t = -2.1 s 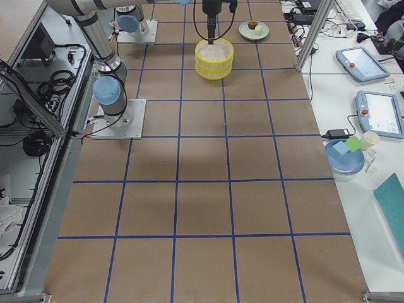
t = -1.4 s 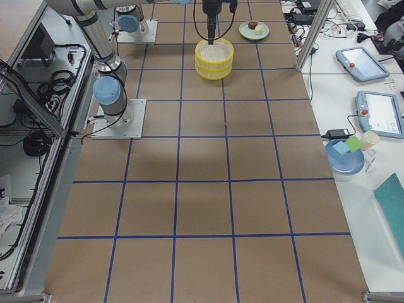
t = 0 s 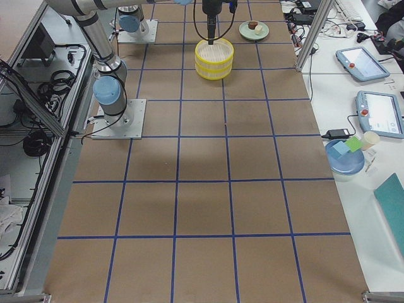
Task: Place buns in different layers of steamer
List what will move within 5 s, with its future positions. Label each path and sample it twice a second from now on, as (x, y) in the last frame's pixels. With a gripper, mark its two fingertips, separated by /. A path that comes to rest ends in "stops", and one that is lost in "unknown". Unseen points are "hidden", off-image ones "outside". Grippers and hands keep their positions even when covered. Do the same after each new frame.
yellow upper steamer layer: (214, 55) (214, 55) (214, 55) (214, 55) (214, 56) (214, 57) (213, 58) (215, 57) (217, 56) (217, 61) (215, 68)
robot's left gripper: outside (237, 0)/(243, 7) (245, 7)/(252, 13) (251, 14)/(258, 19) (252, 25)/(260, 29) (251, 31)/(258, 34) (252, 31)/(257, 34) (254, 31)/(256, 32) (255, 30)/(255, 30) (253, 25)/(253, 25) (246, 31)/(246, 31)
robot's right gripper: (211, 33)/(211, 45) (211, 34)/(211, 46) (213, 40)/(212, 52) (215, 48)/(215, 59) (214, 60)/(214, 70) (213, 65)/(213, 72) (212, 68)/(212, 69) (214, 62)/(214, 63) (216, 73)/(216, 74) (214, 84)/(214, 85) (213, 84)/(213, 85)

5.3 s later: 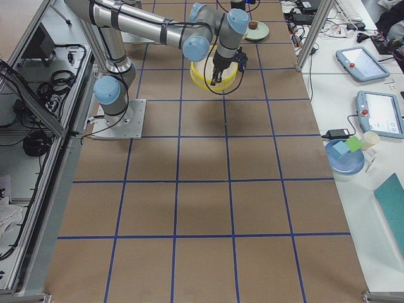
yellow upper steamer layer: (214, 72) (213, 72) (213, 72) (213, 72) (215, 63) (216, 54) (215, 55) (215, 56) stops
robot's left gripper: (237, 39)/(237, 39) (222, 48)/(222, 48) (213, 53)/(213, 53) (211, 46)/(217, 50) (223, 24)/(231, 30) (232, 8)/(236, 16) (244, 9)/(245, 17) (251, 14)/(251, 22) (255, 19)/(254, 27) (255, 23)/(254, 30) (254, 26)/(254, 30)
robot's right gripper: (213, 84)/(213, 85) (213, 84)/(212, 85) (212, 84)/(212, 85) (212, 84)/(212, 85) (216, 72)/(216, 73) (215, 64)/(215, 65) (214, 66)/(214, 67) (215, 68)/(215, 69) (214, 67)/(214, 68) (213, 68)/(213, 69) (213, 67)/(213, 73)

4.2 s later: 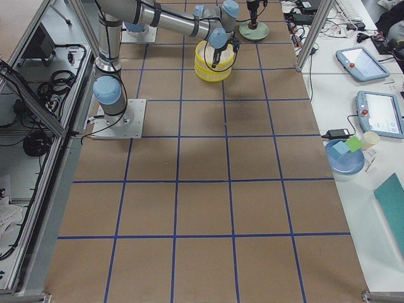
brown bun: (252, 25) (252, 24) (252, 23) (252, 21) (251, 14) (249, 10) (247, 9) (246, 8) (246, 8) (243, 8) (237, 15)
robot's left gripper: (255, 21)/(254, 29) (255, 24)/(254, 30) (254, 27)/(254, 29) (254, 23)/(254, 24) (253, 17)/(253, 17) (250, 12)/(250, 13) (248, 11)/(248, 12) (248, 11)/(248, 12) (248, 11)/(248, 12) (246, 10)/(247, 11) (239, 17)/(240, 18)
robot's right gripper: (213, 67)/(213, 68) (213, 69)/(213, 71) (213, 66)/(213, 73) (213, 70)/(213, 70) (214, 67)/(214, 68) (213, 66)/(213, 67) (213, 68)/(213, 68) (213, 69)/(213, 69) (211, 70)/(211, 71) (215, 61)/(216, 66) (216, 35)/(215, 46)

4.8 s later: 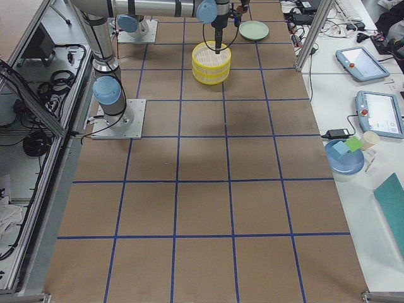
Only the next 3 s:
brown bun: (241, 9) (230, 22) (220, 35) (215, 44) (218, 48) stops
robot's left gripper: (244, 12)/(244, 13) (231, 26)/(232, 27) (217, 42)/(218, 43) (212, 40)/(217, 46) (213, 36)/(220, 43) (220, 23)/(226, 30) outside/(226, 3)
robot's right gripper: (218, 45)/(218, 54) (214, 28)/(213, 39) (212, 26)/(212, 38) (211, 27)/(212, 39) (211, 28)/(211, 39) (211, 28)/(212, 39) (214, 27)/(215, 38)

